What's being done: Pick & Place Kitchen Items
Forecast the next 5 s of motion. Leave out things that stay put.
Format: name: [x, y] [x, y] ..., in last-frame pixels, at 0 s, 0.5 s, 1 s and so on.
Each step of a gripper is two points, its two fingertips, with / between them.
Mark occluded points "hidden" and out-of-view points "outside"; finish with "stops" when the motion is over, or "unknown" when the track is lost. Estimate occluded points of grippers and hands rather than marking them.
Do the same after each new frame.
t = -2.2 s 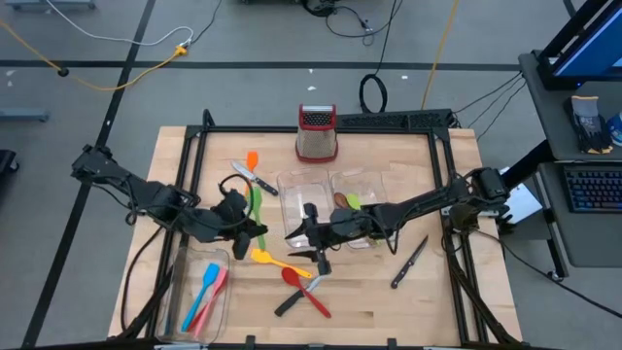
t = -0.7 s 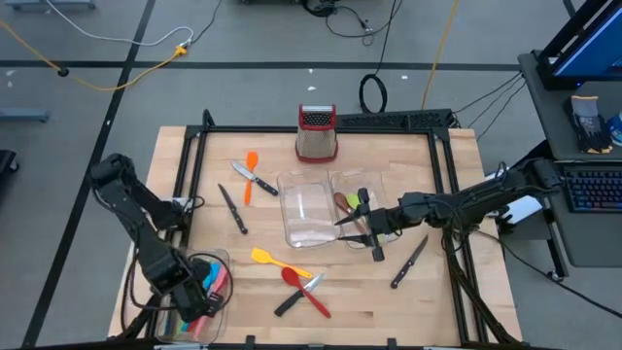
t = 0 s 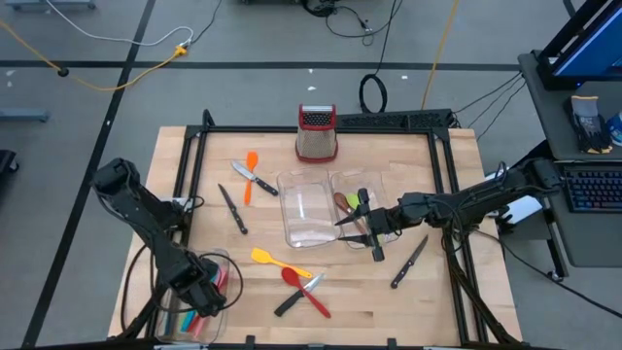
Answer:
robot's left gripper: [193, 302]/[194, 302] [194, 301]/[197, 303] [189, 303]/[196, 307] [194, 286]/[199, 289] [231, 259]/[231, 260] [245, 238]/[246, 239] [265, 249]/[266, 251] [262, 252]/[264, 262] [253, 246]/[255, 265] [256, 243]/[257, 262] [260, 242]/[260, 261]

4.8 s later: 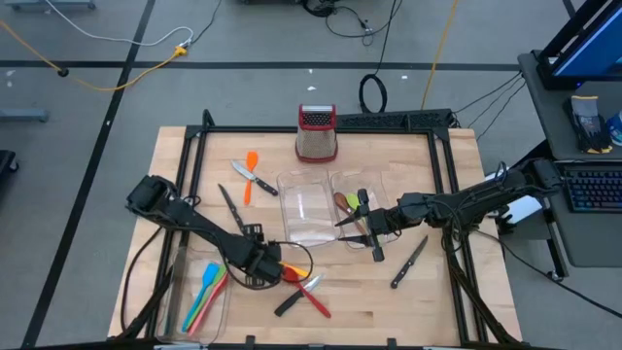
yellow spatula: [279, 262] [280, 263] [280, 263] [280, 262] [278, 261] [278, 271] [282, 274] [279, 264] [268, 246] stops
robot's left gripper: [257, 242]/[257, 261] [261, 245]/[260, 263] [263, 247]/[260, 263] [261, 257]/[261, 261] [259, 257]/[259, 260] [255, 266]/[255, 269] [260, 291]/[259, 294] [249, 258]/[249, 262] [236, 239]/[237, 242] [238, 235]/[239, 238] [248, 231]/[247, 235]
robot's right gripper: [338, 238]/[335, 226] [338, 238]/[335, 226] [338, 238]/[335, 226] [338, 238]/[335, 226] [337, 238]/[335, 226] [337, 237]/[335, 225] [341, 255]/[337, 243] [346, 272]/[342, 259] [305, 256]/[302, 244] [292, 253]/[290, 234] [292, 240]/[291, 224]

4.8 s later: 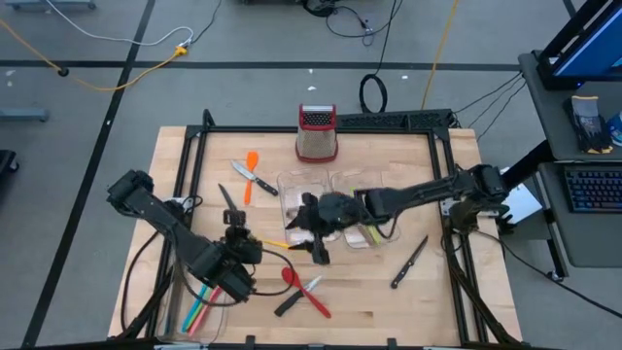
yellow spatula: [266, 242] [277, 243] [278, 246] [278, 248] [276, 246] [277, 245] [277, 244] [275, 241] [274, 238] [268, 233] [259, 229]
robot's left gripper: [246, 231]/[246, 234] [250, 228]/[250, 231] [253, 232]/[253, 235] [254, 233]/[253, 236] [257, 231]/[257, 234] [260, 234]/[260, 237] [263, 234]/[262, 237] [265, 233]/[265, 236] [267, 227]/[266, 236] [251, 207]/[253, 225] [231, 200]/[238, 218]
robot's right gripper: [290, 248]/[287, 229] [297, 246]/[295, 230] [306, 253]/[303, 238] [308, 258]/[306, 241] [306, 263]/[304, 246] [300, 258]/[299, 242] [298, 257]/[297, 244] [297, 249]/[297, 248] [296, 246]/[296, 245] [294, 242]/[294, 240] [279, 232]/[279, 230]

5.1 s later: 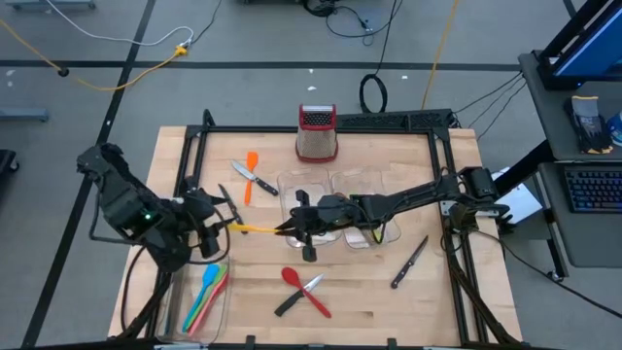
yellow spatula: [257, 228] [251, 226] [248, 228] [253, 231] [260, 247] [263, 262] [264, 268] [262, 259] [257, 253] [234, 256] [211, 272]
robot's left gripper: [230, 202]/[236, 219] [221, 208]/[226, 226] [212, 198]/[216, 216] [222, 212]/[227, 231] [252, 241]/[256, 262] [268, 249]/[268, 272] [282, 259]/[279, 283] [289, 267]/[288, 272] [280, 245]/[281, 245] [262, 242]/[262, 243] [217, 263]/[217, 263]
robot's right gripper: [276, 231]/[276, 229] [269, 228]/[269, 226] [271, 228]/[271, 227] [274, 224]/[273, 222] [281, 249]/[280, 248] [285, 262]/[284, 260] [285, 262]/[284, 260] [284, 261]/[284, 260] [278, 246]/[277, 241] [289, 248]/[287, 239] [295, 246]/[294, 238]

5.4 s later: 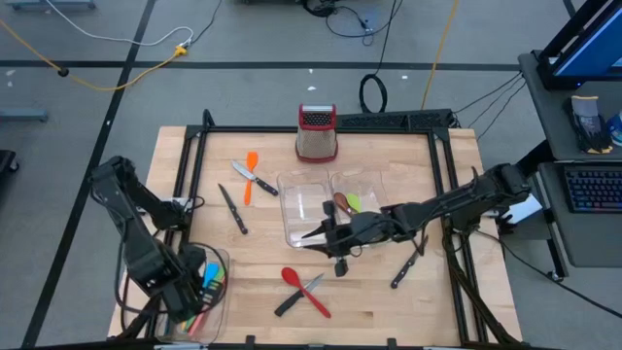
yellow spatula: [192, 298] [188, 306] [199, 300] [201, 300] [206, 298] stops
robot's left gripper: [195, 289]/[196, 289] [189, 299]/[189, 299] [200, 296]/[200, 296] [199, 298]/[200, 298] [202, 294]/[205, 296] [202, 292]/[210, 298] [230, 269]/[235, 275] [241, 227]/[242, 233] [248, 223]/[249, 228] [253, 222]/[253, 227] [258, 226]/[258, 231]
robot's right gripper: [304, 246]/[302, 238] [335, 234]/[334, 225] [352, 229]/[351, 221] [352, 229]/[351, 221] [352, 229]/[351, 221] [352, 234]/[351, 226] [374, 280]/[370, 273] [348, 301]/[343, 291] [326, 311]/[323, 294] [320, 309]/[321, 292] [318, 309]/[321, 293]

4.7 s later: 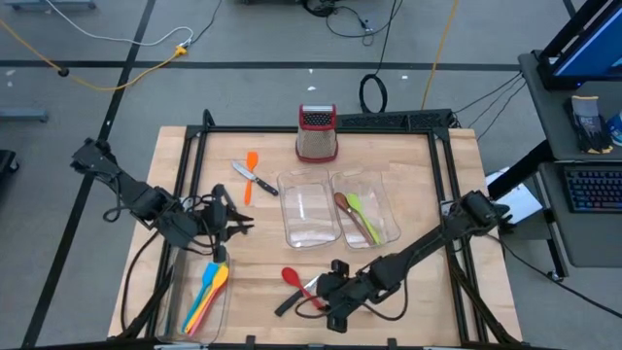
red spoon: [304, 291] [304, 291] [306, 290] [309, 288] [309, 289] [306, 295] [310, 296] [314, 287] [318, 279] stops
robot's left gripper: [255, 220]/[255, 225] [258, 227]/[258, 232] [257, 229]/[256, 234] [256, 230]/[256, 235] [254, 236]/[254, 241] [252, 241]/[251, 246] stops
robot's right gripper: [319, 309]/[321, 292] [318, 305]/[321, 289] [316, 306]/[319, 291] [318, 299]/[322, 285] [330, 296]/[333, 290] [332, 295]/[333, 293] [327, 296]/[328, 294] [321, 292]/[321, 292] [317, 285]/[317, 285] [320, 287]/[321, 276] [330, 287]/[332, 274]

